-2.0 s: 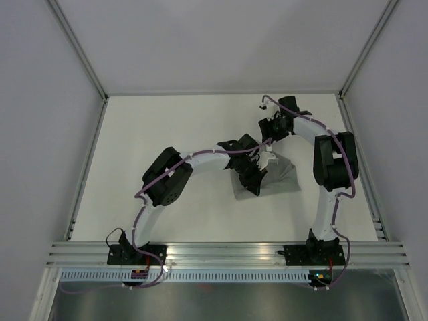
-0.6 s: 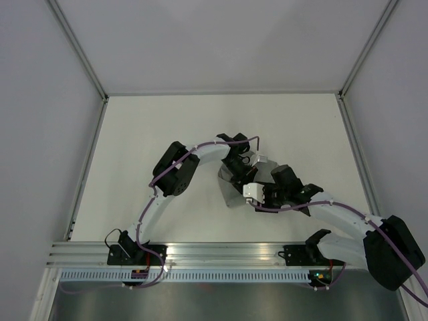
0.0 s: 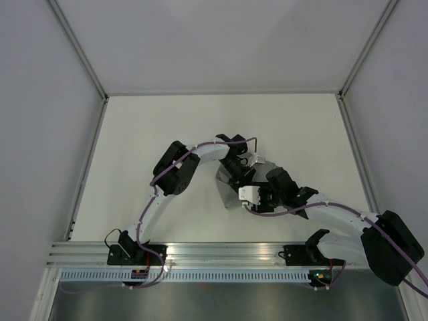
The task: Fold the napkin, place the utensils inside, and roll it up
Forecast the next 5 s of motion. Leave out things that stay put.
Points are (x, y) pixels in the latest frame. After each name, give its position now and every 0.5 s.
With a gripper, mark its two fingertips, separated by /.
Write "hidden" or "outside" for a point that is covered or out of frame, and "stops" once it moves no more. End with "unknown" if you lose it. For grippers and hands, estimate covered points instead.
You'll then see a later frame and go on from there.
gray cloth napkin: (246, 180) (245, 180) (247, 178) (251, 175) (255, 173) (256, 172) (257, 172) (257, 172) (258, 171) stops
robot's left gripper: (247, 201)/(248, 201) (245, 201)/(246, 201) (240, 189)/(244, 189) (206, 143)/(213, 143) (220, 143)/(233, 151) (244, 174)/(251, 187) (256, 185)/(258, 200) (256, 181)/(258, 194) (258, 189)/(258, 189) stops
robot's right gripper: (256, 204)/(256, 190) (253, 197)/(253, 193) (251, 197)/(251, 193) (256, 192)/(255, 189) (257, 190)/(257, 188) (259, 190)/(258, 188) (258, 189)/(258, 188) (258, 190)/(258, 188) (259, 189)/(259, 188) (260, 181)/(262, 175) (281, 161)/(286, 155)

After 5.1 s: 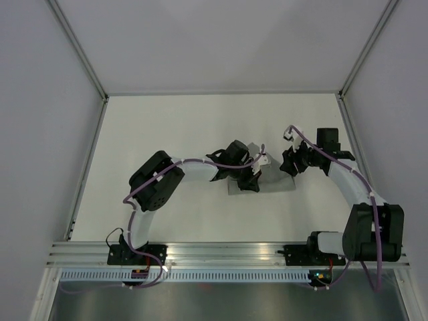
gray cloth napkin: (259, 175) (259, 179) (259, 179) (258, 179) (260, 176) (262, 172) (263, 171) (264, 171) (266, 170) (269, 171) (267, 182)
robot's left gripper: (258, 190)/(258, 190) (259, 196)/(259, 196) (259, 197)/(259, 198) (256, 192)/(259, 196) (227, 163)/(233, 164) (229, 154)/(239, 163) (254, 178)/(256, 195) (261, 175)/(260, 187) (264, 182)/(264, 182) (267, 185)/(267, 185) (267, 193)/(267, 193)
robot's right gripper: (280, 168)/(287, 159) (266, 199)/(270, 182) (265, 199)/(266, 192) (265, 195)/(265, 193) (265, 188)/(265, 186) (264, 183)/(264, 182) (264, 182)/(264, 182) (264, 183)/(264, 182) (267, 181)/(268, 178) (293, 150)/(302, 146) (303, 162)/(311, 157)

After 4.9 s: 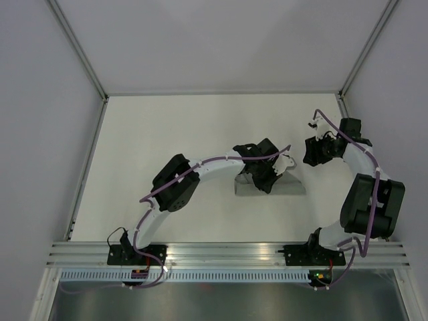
gray cloth napkin: (267, 182) (261, 184) (256, 185) (257, 184) (258, 181) (259, 180) (259, 180) (259, 180) (259, 181) stops
robot's left gripper: (268, 192)/(268, 192) (260, 195)/(260, 195) (259, 196)/(259, 196) (257, 195)/(259, 196) (245, 181)/(249, 181) (231, 169)/(239, 173) (249, 181)/(254, 194) (258, 180)/(259, 193) (261, 187)/(261, 187) stops
robot's right gripper: (304, 160)/(313, 156) (277, 179)/(282, 167) (266, 199)/(267, 186) (264, 193)/(264, 193) (265, 187)/(265, 187) (264, 185)/(264, 185) (264, 185)/(264, 185) (263, 186)/(263, 186) (263, 186)/(264, 185) (273, 157)/(279, 149) (279, 171)/(286, 158)

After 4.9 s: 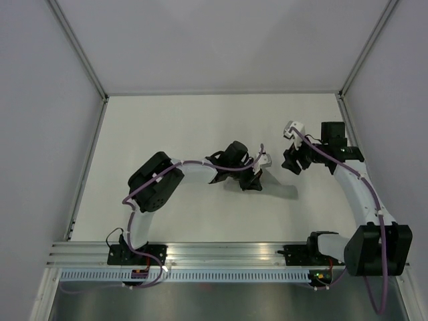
gray cloth napkin: (260, 184) (257, 185) (256, 185) (255, 183) (254, 178) (254, 177) (254, 177) (255, 178) (256, 179) (257, 182) (257, 185)
robot's left gripper: (261, 190)/(261, 190) (261, 189)/(261, 189) (260, 189)/(260, 189) (251, 185)/(253, 188) (230, 169)/(236, 173) (236, 171)/(243, 182) (251, 180)/(253, 193) (254, 181)/(254, 183) (257, 184)/(257, 184) (257, 190)/(257, 190) (257, 190)/(257, 190)
robot's right gripper: (281, 165)/(289, 152) (265, 202)/(267, 186) (265, 191)/(265, 189) (262, 188)/(262, 187) (260, 184)/(260, 183) (260, 183)/(260, 182) (260, 183)/(260, 182) (260, 183)/(260, 182) (264, 177)/(268, 169) (282, 162)/(291, 151) (267, 198)/(271, 182)

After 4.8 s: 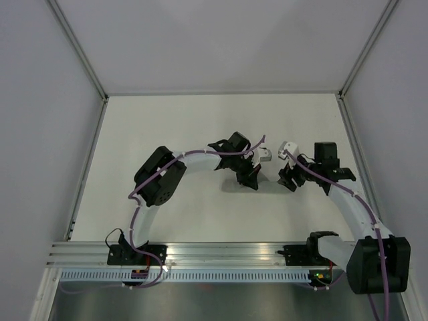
robot's left gripper: (257, 189)/(257, 189) (256, 191)/(256, 191) (256, 191)/(256, 192) (250, 185)/(253, 188) (236, 176)/(241, 179) (213, 153)/(223, 159) (245, 174)/(251, 189) (253, 177)/(255, 192) (255, 183)/(255, 183) stops
robot's right gripper: (278, 181)/(285, 168) (263, 197)/(267, 181) (263, 193)/(264, 188) (261, 189)/(261, 188) (261, 187)/(261, 186) (260, 185)/(261, 184) (260, 185)/(260, 184) (260, 184)/(260, 184) (260, 185)/(260, 184) (262, 179)/(268, 170) (289, 153)/(301, 146)

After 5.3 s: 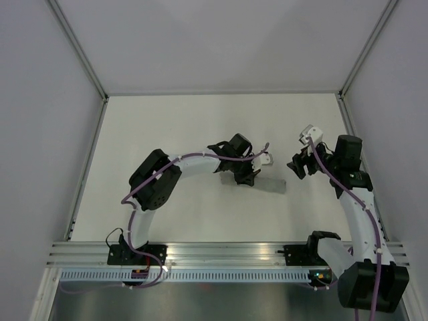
robot's left gripper: (253, 185)/(253, 185) (253, 186)/(253, 186) (253, 192)/(253, 192) (251, 189)/(253, 193) (232, 176)/(236, 179) (210, 150)/(220, 157) (226, 166)/(237, 177) (242, 175)/(248, 192) (250, 177)/(252, 194) (255, 180)/(255, 188) (256, 182)/(256, 185)
robot's right gripper: (287, 164)/(299, 150) (268, 194)/(273, 176) (258, 199)/(261, 183) (259, 193)/(260, 189) (260, 191)/(260, 187) (260, 189)/(260, 185) (260, 188)/(260, 185) (260, 188)/(260, 185) (260, 188)/(260, 185) (261, 188)/(261, 185) (264, 177)/(266, 168)

